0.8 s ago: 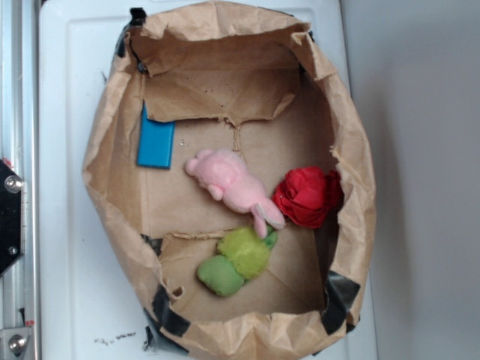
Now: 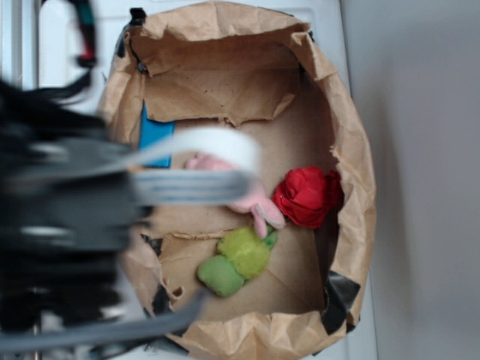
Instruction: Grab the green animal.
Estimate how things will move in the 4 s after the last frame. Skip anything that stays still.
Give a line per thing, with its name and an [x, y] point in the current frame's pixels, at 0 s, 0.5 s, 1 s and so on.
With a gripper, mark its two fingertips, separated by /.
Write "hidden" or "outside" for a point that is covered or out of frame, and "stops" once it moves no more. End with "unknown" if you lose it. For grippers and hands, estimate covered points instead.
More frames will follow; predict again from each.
green plush animal: [236, 261] [236, 261] [236, 261] [236, 261] [236, 261] [244, 264] hidden hidden [187, 176]
pink plush bunny: [234, 186] hidden hidden hidden [234, 186] [243, 179] stops
black robot gripper: [79, 184]/[75, 263] [149, 176]/[144, 258] [219, 168]/[214, 253] [248, 189]/[241, 267] [249, 229]/[240, 292] [258, 247]/[248, 279] [236, 246]/[225, 277] [222, 202]/[214, 236] [209, 157]/[203, 195]

